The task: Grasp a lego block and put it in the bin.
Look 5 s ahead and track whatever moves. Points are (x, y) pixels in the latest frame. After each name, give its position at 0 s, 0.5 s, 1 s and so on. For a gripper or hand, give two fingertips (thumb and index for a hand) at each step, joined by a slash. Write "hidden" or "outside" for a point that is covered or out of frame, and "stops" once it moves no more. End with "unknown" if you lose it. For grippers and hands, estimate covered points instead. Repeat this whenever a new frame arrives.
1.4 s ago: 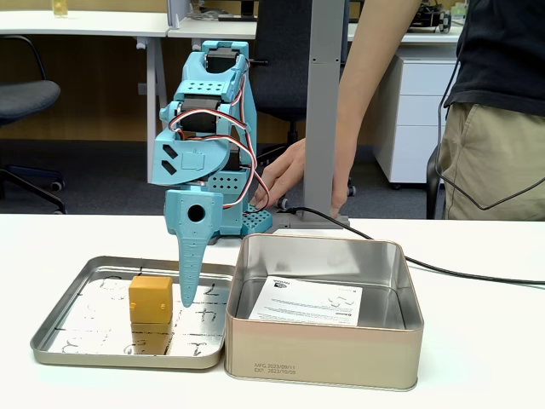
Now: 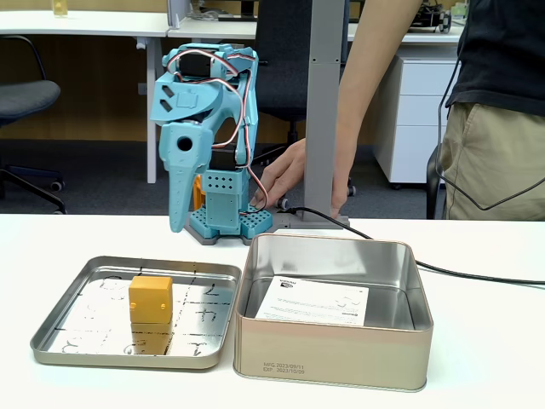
yellow lego block: (151, 300) (151, 300) (151, 300) (151, 300) (149, 302) (146, 291) (172, 238) (252, 198) (323, 258) (331, 293) (327, 307)
gripper: (177, 237)/(179, 238) (155, 267)/(171, 264) (147, 297)/(166, 291) (142, 317)/(162, 308) (140, 331)/(156, 321) (136, 326)/(141, 322) (143, 263)/(148, 262) (246, 186)/(246, 190) (344, 267)/(338, 265) (358, 320)/(350, 317) (347, 331)/(339, 327)

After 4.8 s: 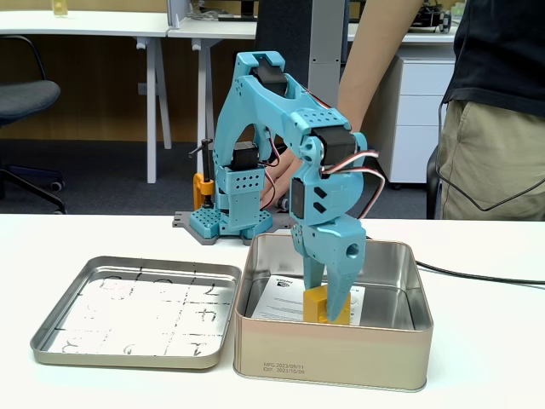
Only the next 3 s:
human hand: (334, 216)/(258, 208) (334, 216)/(258, 208) (334, 216)/(258, 208) (334, 216)/(258, 208) (342, 207)/(271, 199) (354, 193)/(291, 185) outside
gripper: (349, 330)/(341, 326) (345, 328)/(325, 316) (279, 246)/(270, 254) (148, 243)/(154, 250) (129, 299)/(130, 300) (132, 308)/(132, 308) (133, 307)/(134, 307)

